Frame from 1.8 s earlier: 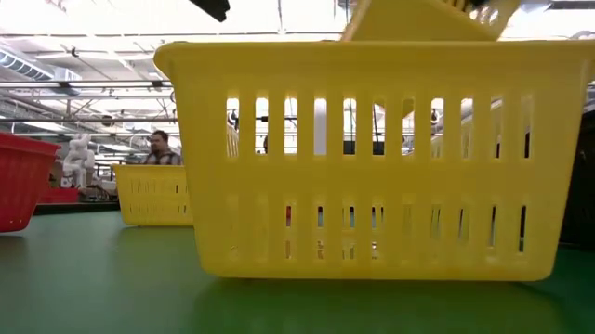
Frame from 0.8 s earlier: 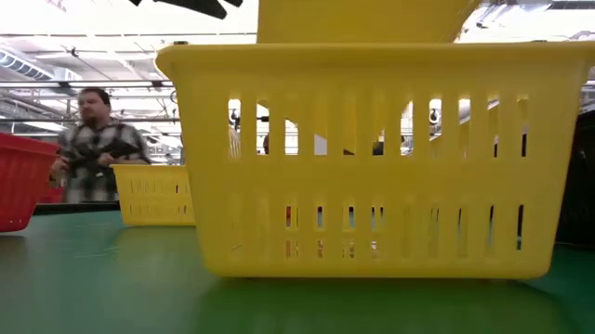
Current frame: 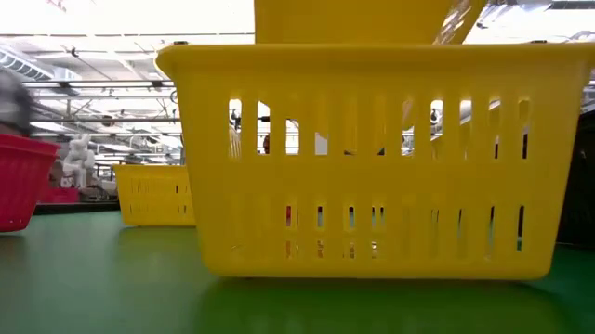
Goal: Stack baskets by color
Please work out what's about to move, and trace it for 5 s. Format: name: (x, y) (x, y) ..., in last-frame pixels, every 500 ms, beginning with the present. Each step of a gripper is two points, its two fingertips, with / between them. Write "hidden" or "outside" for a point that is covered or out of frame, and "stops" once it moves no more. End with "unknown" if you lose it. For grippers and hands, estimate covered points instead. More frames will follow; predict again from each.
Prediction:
yellow slotted basket: (377, 160) (403, 161) (416, 171) stops
yellow slotted basket: (366, 45) (377, 65) (386, 70) (409, 131) (418, 155) stops
yellow slotted basket: (177, 195) (177, 195) (177, 195) (177, 195) (177, 195) (177, 195) (177, 195) (177, 195) (178, 195) (258, 98) (325, 26)
robot's left gripper: outside outside outside outside outside (239, 70)/(252, 53) (189, 117)/(189, 106) (178, 166)/(171, 165) (181, 182)/(176, 184) (196, 121)/(196, 121) outside
robot's right gripper: outside outside/(400, 2) (424, 2)/(424, 2) (470, 90)/(465, 93) (463, 0)/(407, 72) outside outside outside outside outside outside

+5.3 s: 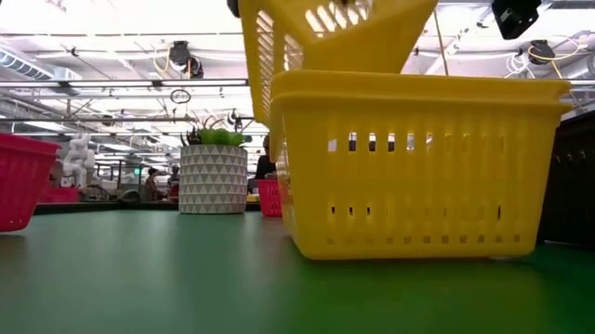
yellow slotted basket: (416, 174) (279, 97) (270, 121) (279, 139) (262, 142) (202, 155) (184, 169) (210, 177) (232, 176) (226, 176) (221, 177)
yellow slotted basket: (416, 155) (279, 83) (270, 97) (279, 102) (262, 105) (202, 124) (185, 146) (211, 159) (233, 156) (227, 156) (221, 159)
yellow slotted basket: (335, 42) hidden (279, 63) hidden hidden (172, 60) (188, 77) (214, 107) (234, 135) (229, 136) (222, 142)
robot's left gripper: outside (343, 30)/(343, 28) (276, 60)/(276, 60) outside outside outside (219, 39)/(221, 32) (212, 90)/(213, 82) (227, 78)/(231, 32) (216, 148)/(199, 123) (199, 153)/(185, 147)
robot's right gripper: outside outside outside outside outside outside outside stops

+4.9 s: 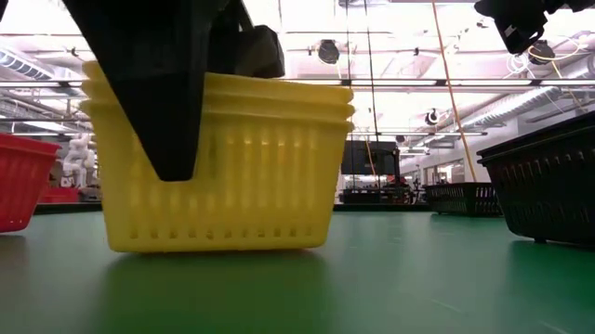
yellow slotted basket: (217, 177) (241, 178) (265, 178) (274, 178) stops
yellow slotted basket: (217, 160) (241, 159) (265, 158) (274, 158) stops
yellow slotted basket: (218, 142) (241, 140) (265, 139) (274, 138) stops
robot's left gripper: (205, 155)/(179, 144) (224, 147)/(222, 145) (251, 143)/(246, 134) (257, 116)/(248, 76) (285, 18)/outside outside outside outside outside (295, 25)/(295, 4) (299, 46)/(300, 30)
robot's right gripper: outside/(477, 2) outside/(477, 2) outside/(478, 7) outside/(479, 12) outside/(479, 12) outside/(479, 12) outside/(481, 23) outside/(482, 27) (503, 13)/(482, 42) (467, 4)/(451, 28) (433, 8)/(429, 21)

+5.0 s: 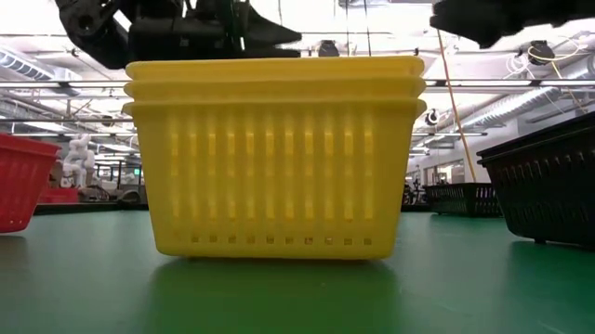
black slotted basket: (472, 199) (472, 199) (472, 199) (472, 199) (472, 199) (474, 199) (474, 199) (479, 199) (474, 168) (463, 115) (491, 92)
robot's left gripper: (299, 46)/(300, 30) (282, 28)/(283, 13) (283, 27)/(283, 13) (279, 32)/(279, 17) (272, 36)/(272, 21) (272, 39)/(272, 25) (272, 39)/(272, 24) (272, 41)/(272, 27) (271, 42)/(273, 29) stops
robot's right gripper: (433, 8)/(429, 21) (405, 45)/(406, 53) (385, 87)/(387, 92) (443, 156)/(441, 154) (484, 181)/(476, 176) (493, 198)/(484, 193) (474, 198)/(469, 194) (470, 201)/(469, 200) (477, 187)/(477, 187) (439, 90)/(439, 91) outside

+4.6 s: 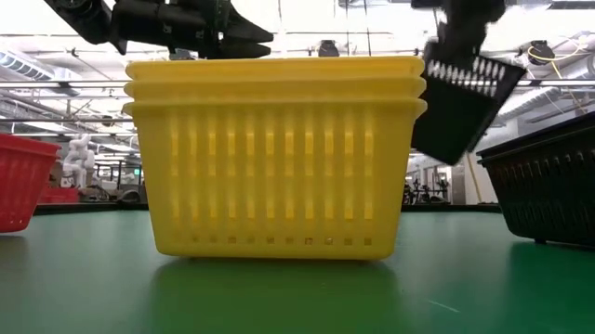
black slotted basket: (460, 104) (498, 89) (537, 73) (568, 66) (572, 84) (568, 111) (562, 139) (560, 143) (558, 147) stops
robot's left gripper: (270, 47)/(272, 34) (271, 45)/(273, 33) (271, 40)/(273, 26) (272, 34)/(273, 19) (272, 32)/(273, 17) stops
robot's right gripper: (437, 61)/(437, 61) outside outside outside outside outside outside outside outside outside outside

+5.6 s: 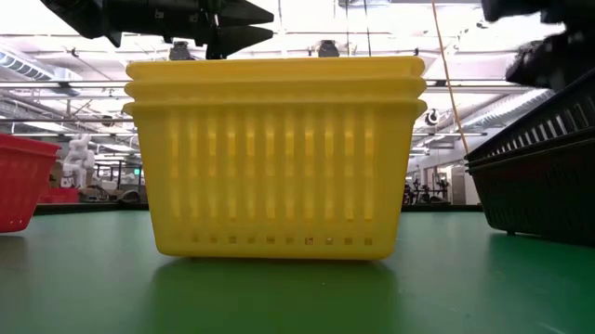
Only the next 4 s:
black slotted basket: (558, 148) (558, 170) stops
robot's left gripper: (272, 30)/(273, 14) (272, 31)/(273, 15) (271, 41)/(272, 27) (271, 33)/(273, 18) (269, 37)/(272, 23) (265, 51)/(270, 39) (264, 84)/(271, 77) (286, 110)/(293, 104) (268, 158)/(272, 155)
robot's right gripper: outside/(583, 124) outside outside/(593, 189) (576, 10)/(529, 55) (366, 77)/(360, 88) (317, 116)/(316, 119) (331, 96)/(331, 101) (374, 53)/(371, 62) (398, 30)/(393, 41)

